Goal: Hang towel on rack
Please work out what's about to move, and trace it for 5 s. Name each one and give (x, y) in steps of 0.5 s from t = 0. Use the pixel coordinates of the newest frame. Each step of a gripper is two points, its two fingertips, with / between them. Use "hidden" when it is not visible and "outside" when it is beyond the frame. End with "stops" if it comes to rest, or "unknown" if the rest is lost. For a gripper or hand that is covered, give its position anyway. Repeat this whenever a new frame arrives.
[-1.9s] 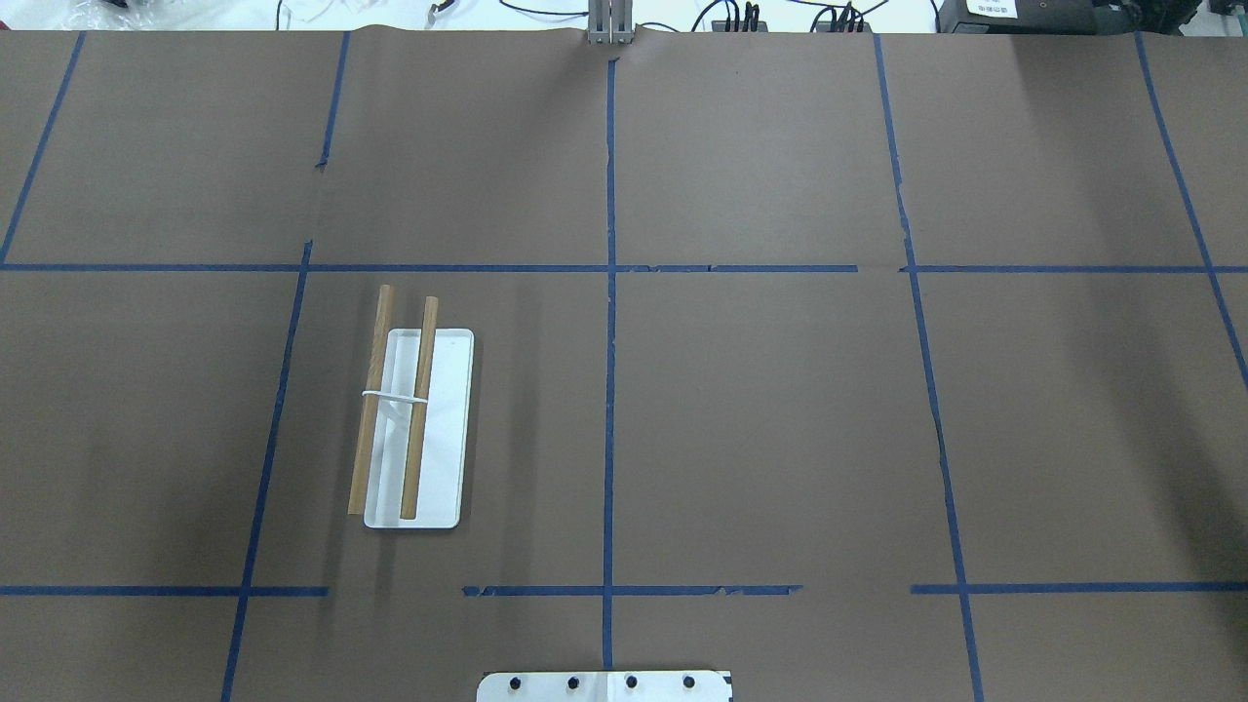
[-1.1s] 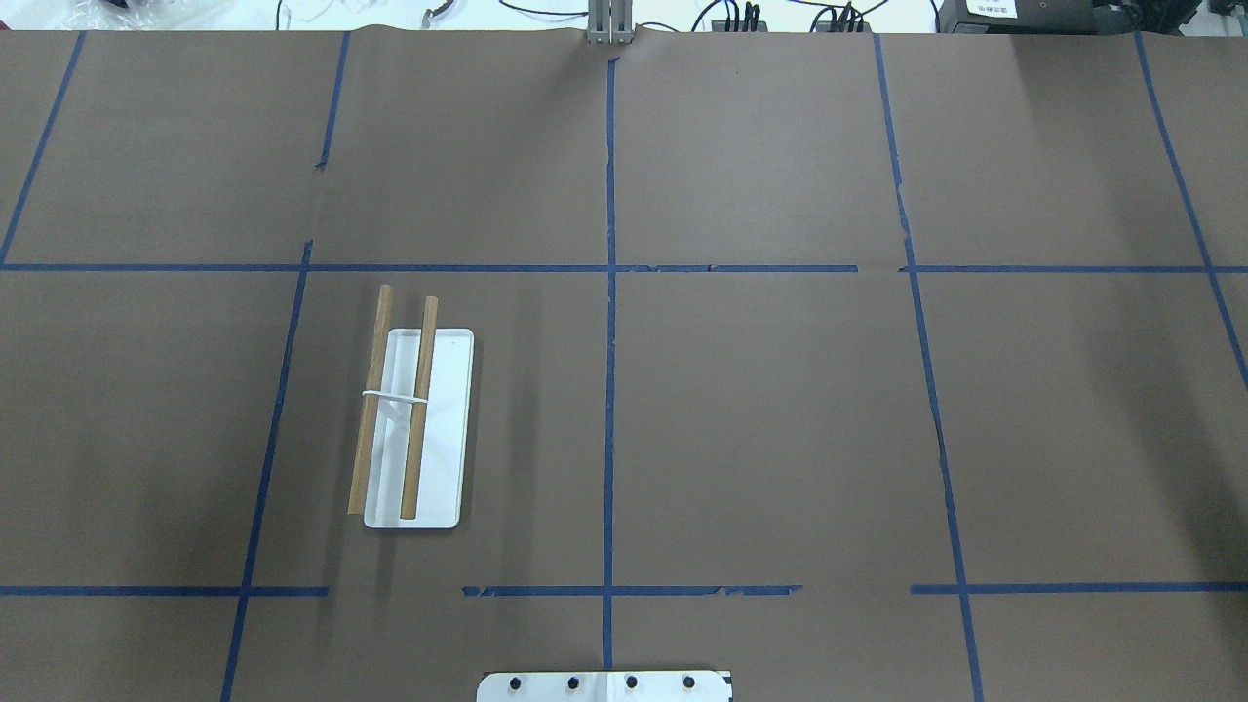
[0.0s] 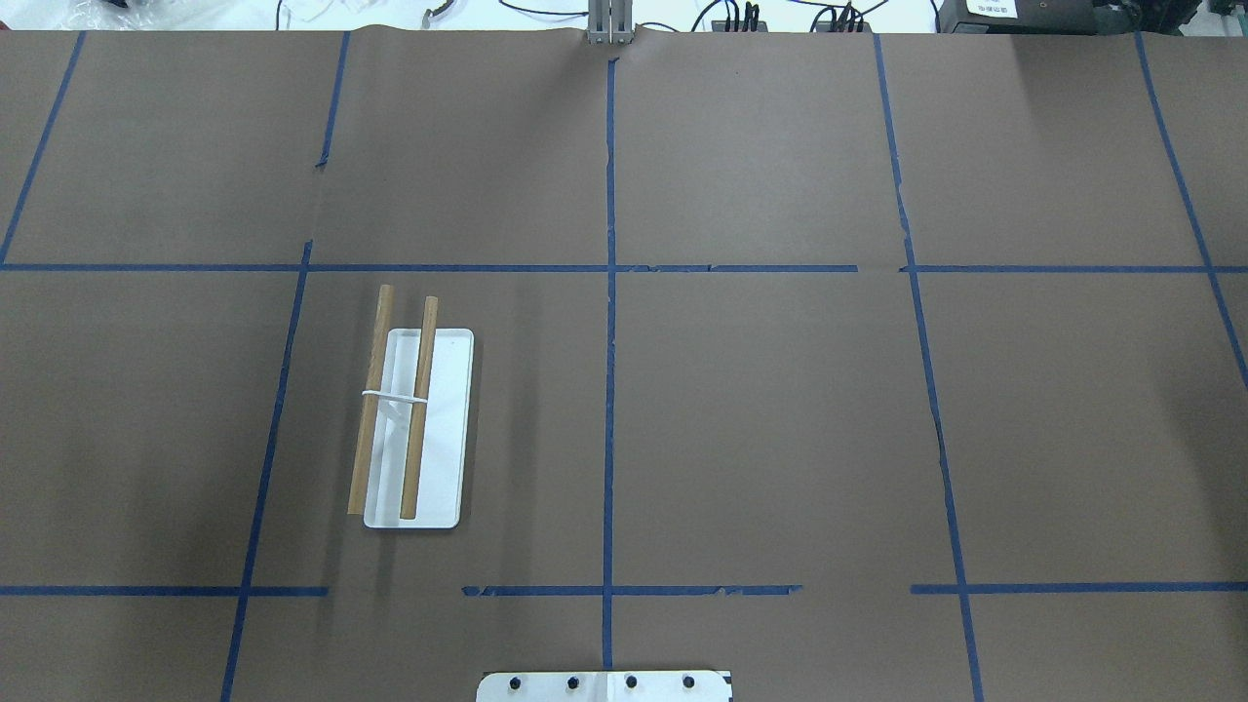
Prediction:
purple towel: hidden hidden hidden hidden hidden hidden hidden (991, 302) (792, 299) (688, 334) (625, 364)
robot's left gripper: outside outside outside outside outside outside outside outside/(20, 170) (256, 197)/(318, 148) (433, 250)/(494, 184) (505, 292)/(567, 223)
robot's right gripper: outside outside outside outside outside outside outside (1090, 227)/(1091, 227) (779, 212)/(780, 212) (620, 279)/(621, 279) (574, 293)/(575, 293)

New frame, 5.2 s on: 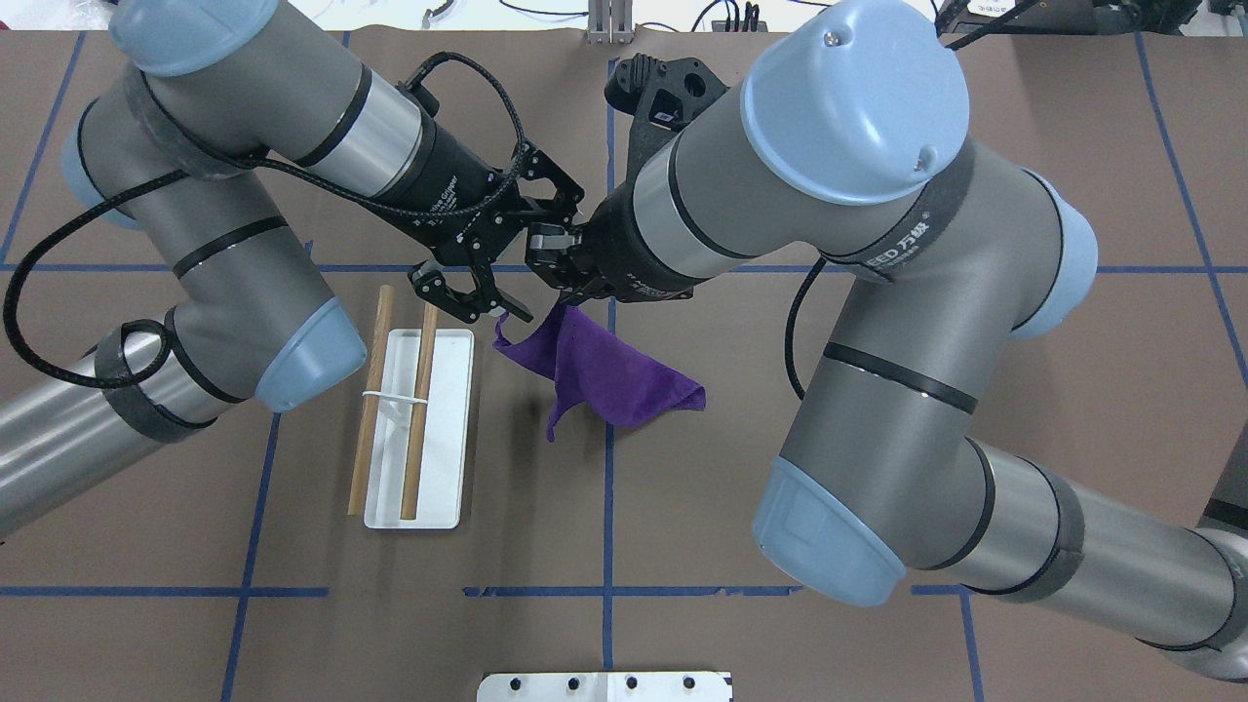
purple towel: (606, 369) (608, 368) (605, 367) (580, 373) (496, 387) (411, 361) (380, 358) (371, 356) (410, 360) (429, 363) (429, 363)
robot's left gripper: (525, 310)/(584, 245) (552, 320)/(590, 281) (572, 304)/(573, 303) (542, 316)/(543, 314) (422, 330)/(423, 329) (295, 297)/(296, 297) (231, 308)/(232, 308) (207, 323)/(211, 323) (138, 330)/(192, 329) outside/(31, 291) outside
robot's right gripper: (570, 293)/(570, 293) (568, 292)/(569, 292) (572, 289)/(572, 289) (590, 283)/(648, 292) (669, 280)/(760, 287) (684, 277)/(774, 283) (692, 272)/(781, 278) (695, 270)/(784, 276) (771, 257)/(857, 266) (973, 233)/(1056, 231) (1197, 215)/outside

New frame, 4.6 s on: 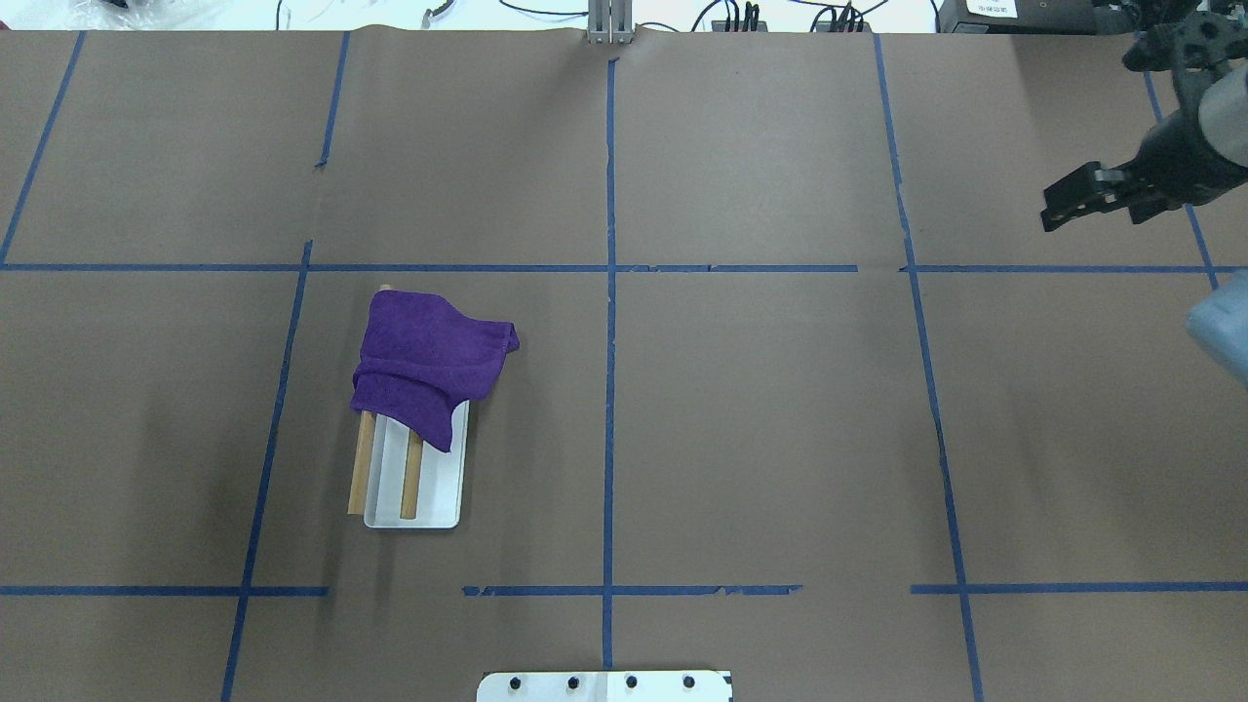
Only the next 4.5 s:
robot's right gripper: (1045, 225)/(1128, 218) outside outside outside outside outside outside outside outside outside

